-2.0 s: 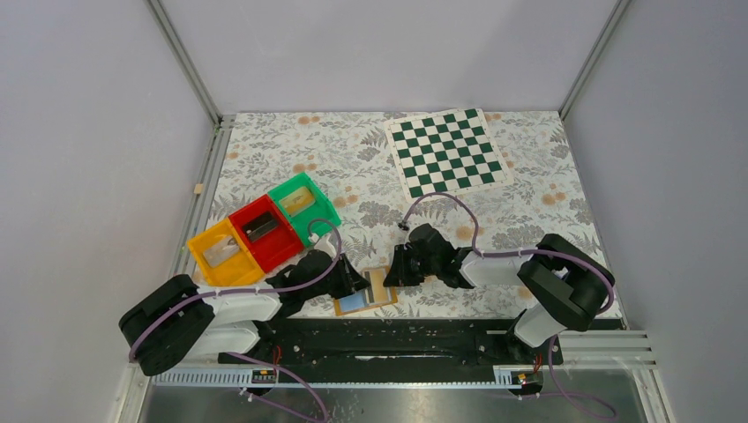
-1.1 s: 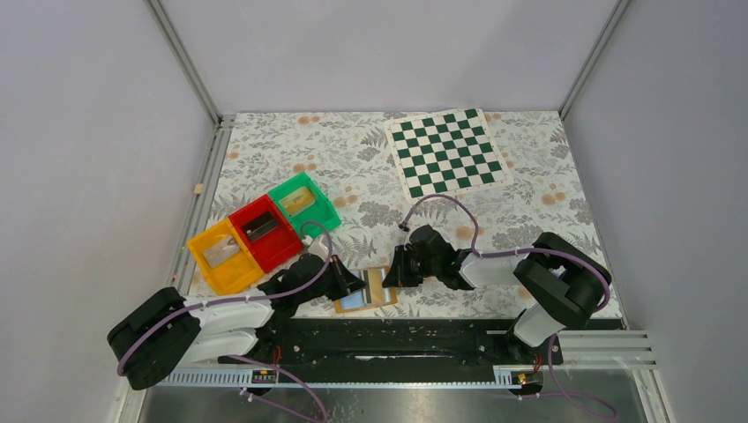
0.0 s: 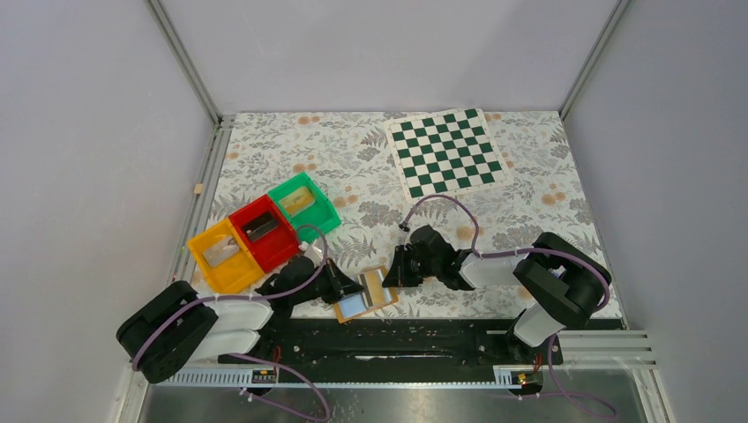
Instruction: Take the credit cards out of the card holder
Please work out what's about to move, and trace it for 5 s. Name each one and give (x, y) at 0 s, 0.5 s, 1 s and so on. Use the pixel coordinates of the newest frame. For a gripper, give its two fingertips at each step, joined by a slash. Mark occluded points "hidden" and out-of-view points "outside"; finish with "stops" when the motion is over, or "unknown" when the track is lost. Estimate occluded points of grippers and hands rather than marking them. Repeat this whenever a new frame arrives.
gold credit card: (372, 289) (368, 290) (360, 290) (352, 289) (346, 283) (347, 264) (350, 257) (351, 259) (356, 254) (370, 253) (379, 247)
robot's left gripper: (364, 287)/(364, 287) (361, 287)/(361, 287) (353, 289)/(353, 289) (345, 284)/(345, 284) (338, 280)/(338, 280) (338, 264)/(338, 264) (341, 258)/(341, 258) (343, 260)/(343, 260) (336, 263)/(342, 252) (326, 249)/(340, 249) (341, 249)/(350, 253)
robot's right gripper: (384, 284)/(384, 284) (384, 284)/(384, 284) (389, 281)/(389, 281) (399, 278)/(399, 278) (401, 274)/(403, 274) (393, 244)/(401, 236) (376, 277)/(381, 254) (361, 276)/(363, 260) (360, 261)/(360, 261) (383, 260)/(383, 260) (395, 241)/(395, 241)

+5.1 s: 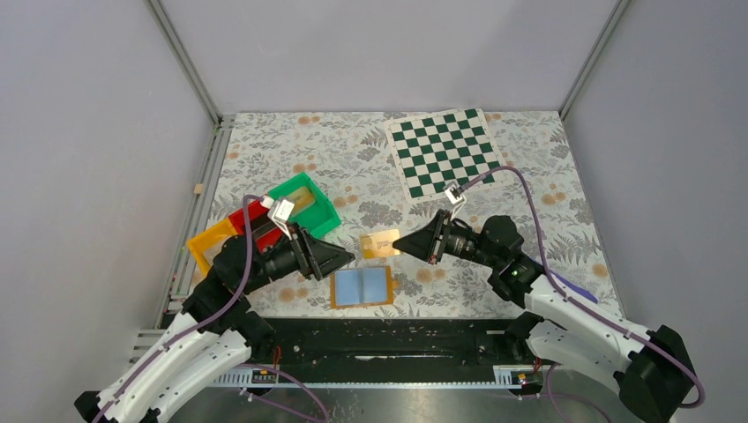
gold credit card: (380, 243) (374, 245) (372, 245) (342, 220) (292, 198) (296, 197) stops
robot's left gripper: (346, 249)/(354, 253) (358, 248)/(360, 249) (359, 246)/(359, 246) (330, 215)/(330, 215) (282, 199)/(282, 199) (286, 193)/(286, 193) (286, 185)/(286, 185) (289, 187)/(289, 187) (289, 190)/(289, 190) (284, 191)/(288, 188) (274, 179)/(283, 172)
robot's right gripper: (393, 242)/(393, 242) (388, 243)/(388, 243) (387, 246)/(388, 245) (403, 253)/(410, 243) (407, 257)/(418, 247) (408, 256)/(420, 246) (408, 255)/(420, 246) (409, 255)/(420, 246) (412, 254)/(424, 246) (413, 255)/(425, 246) (413, 257)/(433, 253)

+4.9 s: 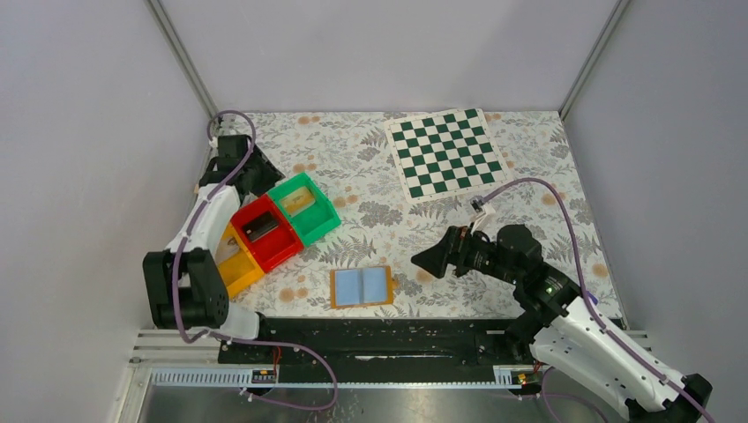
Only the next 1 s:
robot's left gripper: (275, 182)/(282, 175) (315, 188)/(341, 189) (316, 225)/(339, 236)
robot's right gripper: (412, 258)/(430, 252) (441, 245)/(469, 240) (462, 242)/(491, 237)

